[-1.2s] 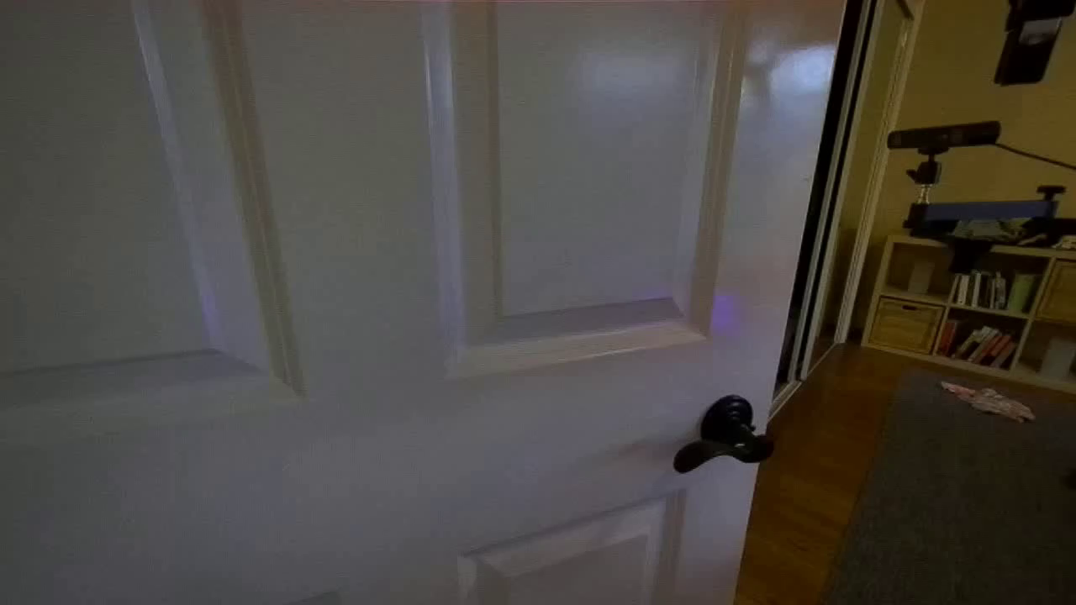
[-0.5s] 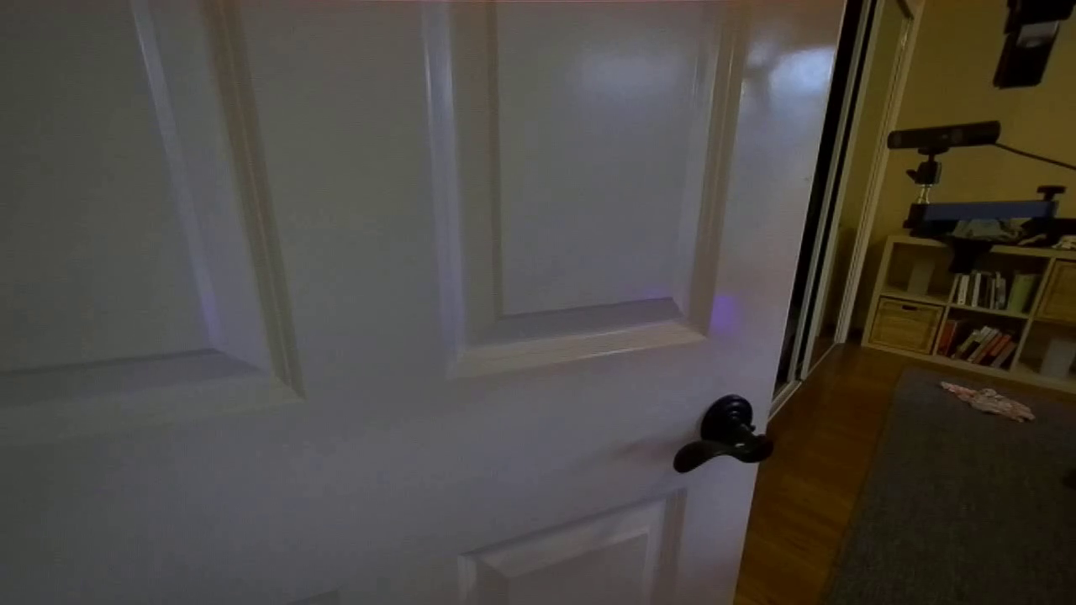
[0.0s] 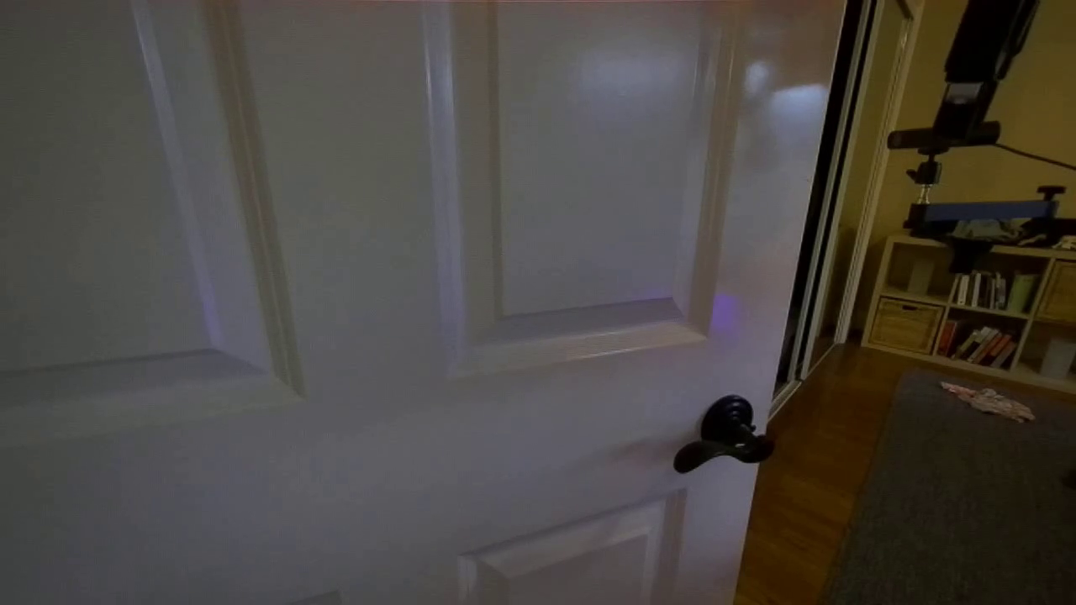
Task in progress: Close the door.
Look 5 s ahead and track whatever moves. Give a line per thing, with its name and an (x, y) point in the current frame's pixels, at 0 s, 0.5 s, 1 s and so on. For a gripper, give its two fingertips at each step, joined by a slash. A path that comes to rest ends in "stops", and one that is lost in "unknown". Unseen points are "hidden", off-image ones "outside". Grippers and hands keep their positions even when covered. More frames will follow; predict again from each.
white paneled door: (397, 296) (397, 296) (397, 296) (397, 296) (390, 296) (373, 296) (354, 297) (342, 297) (332, 297) (323, 297) (314, 297)
gripper: (962, 126)/(946, 135) (922, 130)/(889, 136) (881, 117)/(850, 112) (823, 84)/(814, 80) (780, 75)/(777, 73) (754, 108)/(751, 107) (730, 137)/(727, 136) (701, 134)/(698, 133) (670, 124)/(667, 123) (643, 125)/(640, 124) (621, 129)/(618, 128)

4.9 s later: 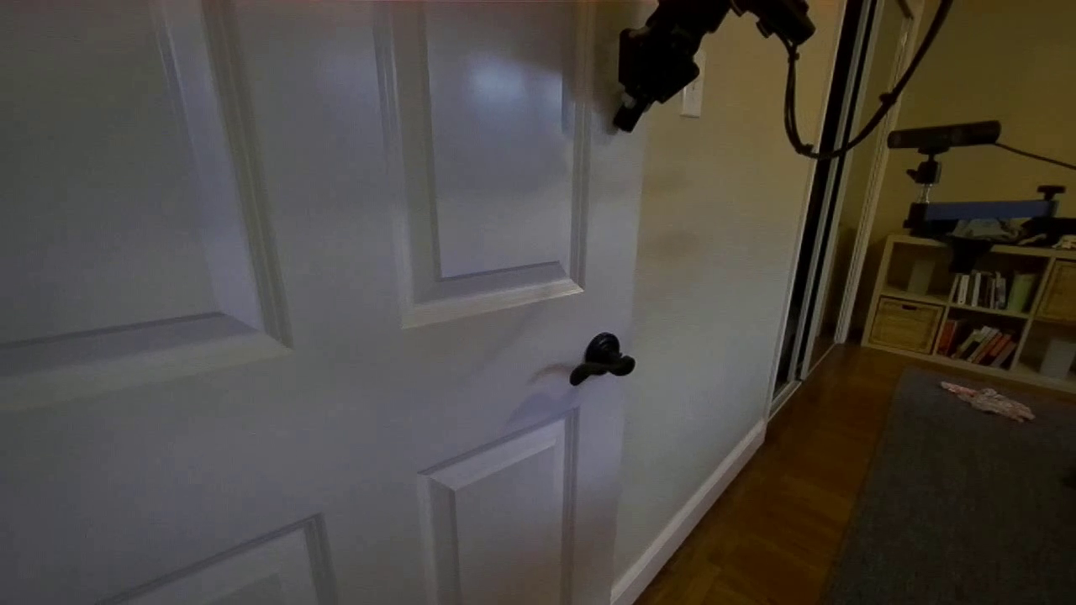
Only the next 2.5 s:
white paneled door: (316, 297) (306, 297) (297, 297) (292, 297) stops
gripper: (624, 129)/(621, 128) (599, 143)/(597, 142) (580, 150)/(577, 149) (563, 153)/(560, 153) (555, 153)/(552, 153) (565, 161)/(563, 160)

